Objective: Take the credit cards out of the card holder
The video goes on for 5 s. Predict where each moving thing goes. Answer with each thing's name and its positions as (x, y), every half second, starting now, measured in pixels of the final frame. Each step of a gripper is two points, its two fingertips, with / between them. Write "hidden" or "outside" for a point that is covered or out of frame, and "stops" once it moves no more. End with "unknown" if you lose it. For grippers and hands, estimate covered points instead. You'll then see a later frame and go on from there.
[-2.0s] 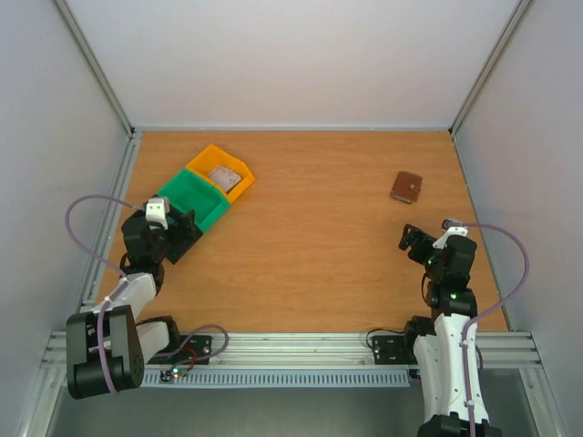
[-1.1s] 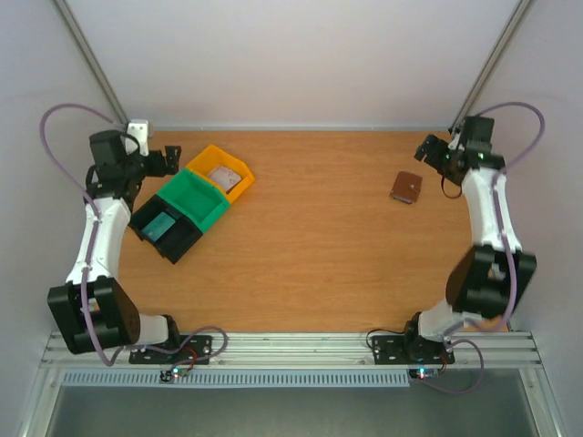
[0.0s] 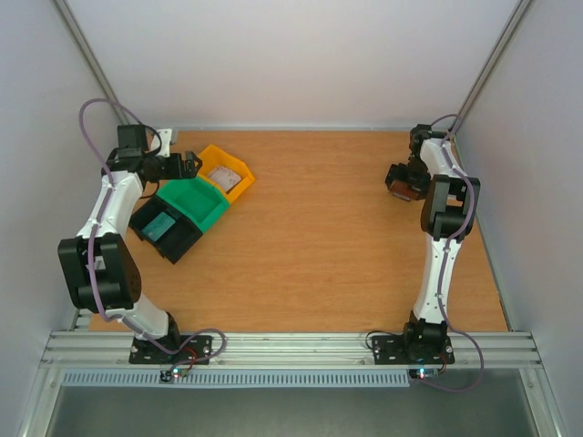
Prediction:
brown leather card holder: (405, 187) (411, 186) (414, 186) (397, 190) (306, 158) (271, 157) (269, 168) (246, 192) (238, 255) (245, 252) (246, 250)
robot's left gripper: (173, 164)/(201, 163) (173, 164)/(202, 163) (173, 164)/(202, 163) (177, 163)/(204, 162) (229, 156)/(248, 155) (256, 156)/(272, 156) (263, 162)/(265, 162) (243, 181)/(245, 184) (235, 244)/(236, 249) (242, 240)/(242, 245) (243, 243)/(246, 264)
robot's right gripper: (388, 193)/(418, 195) (395, 192)/(424, 196) (401, 193)/(422, 194) (385, 197)/(406, 195) (306, 180)/(325, 170) (266, 182)/(284, 168) (266, 189)/(292, 163) (300, 191)/(316, 164) (259, 245)/(258, 203) (250, 244)/(249, 237) (253, 245)/(252, 239)

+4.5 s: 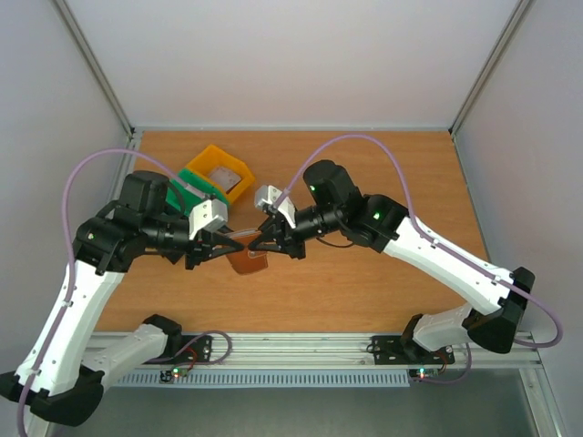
brown leather card holder: (246, 251) (246, 250) (243, 243) (228, 213) (225, 212) (223, 211) (222, 211) (223, 212) (224, 213) (225, 214) (233, 217)
robot's left gripper: (242, 241)/(243, 246) (242, 245)/(246, 265) (244, 246)/(244, 248) (225, 217)/(228, 218) (223, 215)/(226, 216) (222, 214)/(225, 215) (222, 213)/(225, 214) (223, 216)/(226, 217) (223, 217)/(226, 218) (222, 218)/(225, 218) (232, 225)/(235, 226)
robot's right gripper: (251, 244)/(250, 239) (252, 245)/(252, 239) (253, 243)/(252, 225) (245, 211)/(255, 194) (227, 210)/(235, 196) (235, 215)/(243, 204) (233, 215)/(241, 201) (227, 209)/(234, 196) (230, 214)/(238, 200) (237, 206)/(238, 205) (284, 204)/(295, 189)

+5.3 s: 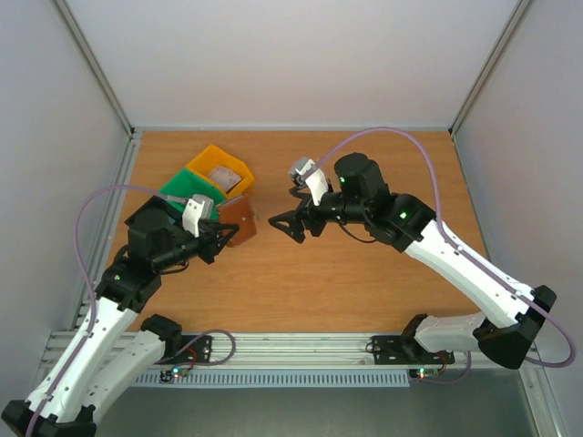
brown leather card holder: (237, 220) (249, 228) (251, 234) (252, 238) (251, 238) (250, 238) (252, 221) (256, 207) (254, 208) (247, 209) (242, 215)
robot's left gripper: (234, 225)/(237, 226) (248, 232)/(249, 235) (250, 235)/(251, 238) (251, 242)/(252, 246) (257, 251)/(257, 255) (257, 248)/(257, 254) (239, 210)/(258, 237) (236, 209)/(258, 234) (237, 211)/(259, 236) (232, 216)/(244, 225) (237, 225)/(239, 227)
robot's right gripper: (274, 225)/(289, 186) (268, 221)/(275, 192) (283, 226)/(290, 202) (278, 239)/(280, 215) (276, 255)/(274, 230) (274, 248)/(274, 246) (275, 214)/(276, 213) (273, 211)/(274, 210) (267, 214)/(267, 213) (265, 215)/(266, 214) (262, 228)/(272, 208)

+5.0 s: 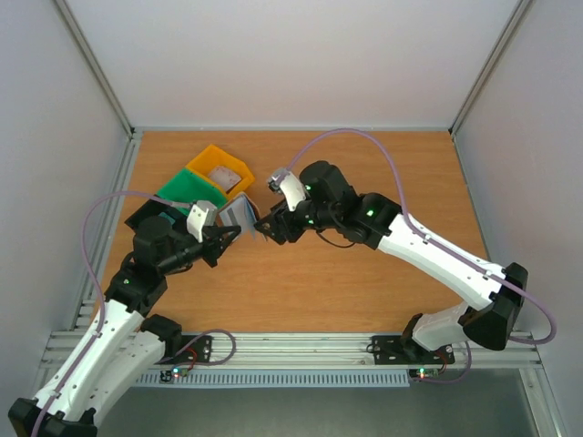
brown leather card holder: (241, 216) (240, 217) (261, 220) (260, 222) (258, 224) (259, 224) (262, 223) (264, 222) (264, 228) (265, 230) (263, 232)
robot's left gripper: (237, 226)/(239, 227) (236, 227)/(238, 229) (235, 228)/(243, 235) (237, 226)/(248, 244) (236, 221)/(242, 227) (239, 226)/(246, 236) (241, 220)/(254, 243) (245, 224)/(252, 235) (249, 235)/(252, 244) (249, 240)/(251, 247) (249, 243)/(251, 248)
robot's right gripper: (258, 230)/(270, 206) (241, 226)/(257, 199) (269, 211)/(271, 208) (275, 209)/(276, 207) (263, 213)/(264, 211) (271, 216)/(272, 214) (272, 210)/(273, 208) (268, 212)/(270, 210) (271, 219)/(272, 217) (272, 222)/(272, 219) (267, 224)/(267, 221)

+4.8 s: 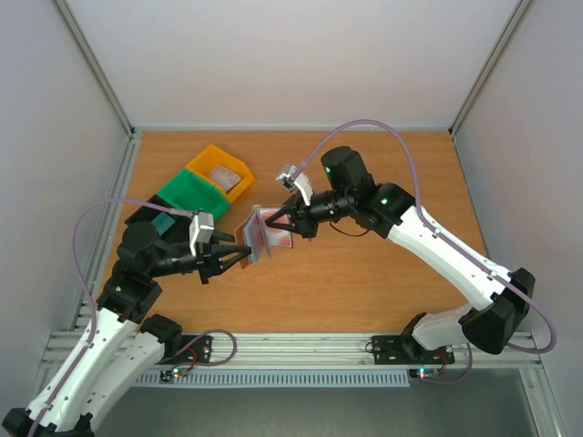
brown leather card holder: (262, 232) (263, 233) (261, 229) (256, 224) (257, 229) (258, 234) (255, 225) (253, 217) (246, 233) stops
robot's left gripper: (249, 242)/(251, 248) (249, 242)/(249, 244) (244, 234)/(245, 235) (239, 229)/(240, 230) (243, 236)/(246, 241) (235, 229)/(242, 241) (207, 220)/(227, 235) (250, 234)/(255, 242) (240, 241)/(248, 248) (244, 246)/(248, 253) (250, 231)/(252, 241)
robot's right gripper: (268, 223)/(268, 221) (266, 223)/(267, 221) (267, 231)/(269, 214) (261, 242)/(270, 211) (268, 225)/(269, 221) (272, 237)/(272, 233) (291, 202)/(294, 198) (266, 214)/(269, 210) (250, 235)/(251, 230) (251, 245)/(252, 241) (257, 236)/(257, 232)

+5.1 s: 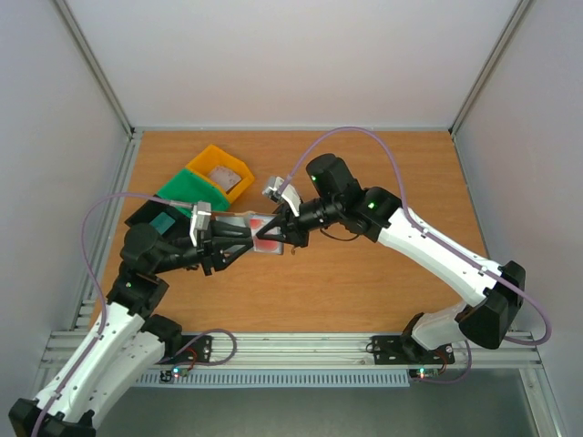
brown leather card holder: (249, 234) (250, 236) (250, 235) (251, 236) (252, 237) (254, 238) (265, 237) (260, 245) (256, 232) (254, 228) (266, 200)
robot's left gripper: (250, 231)/(252, 241) (253, 233)/(254, 247) (254, 237)/(254, 241) (253, 231)/(255, 239) (256, 237)/(256, 237) (251, 232)/(251, 232) (229, 214)/(247, 238) (246, 229)/(251, 258) (248, 238)/(248, 239) (247, 235)/(247, 236) (221, 216)/(237, 227)
robot's right gripper: (258, 236)/(258, 231) (259, 239)/(259, 234) (260, 242)/(259, 237) (259, 239)/(258, 235) (261, 243)/(260, 238) (266, 242)/(265, 237) (274, 243)/(274, 238) (274, 247)/(273, 242) (273, 247)/(271, 227) (281, 238)/(280, 235) (283, 212)/(285, 209)

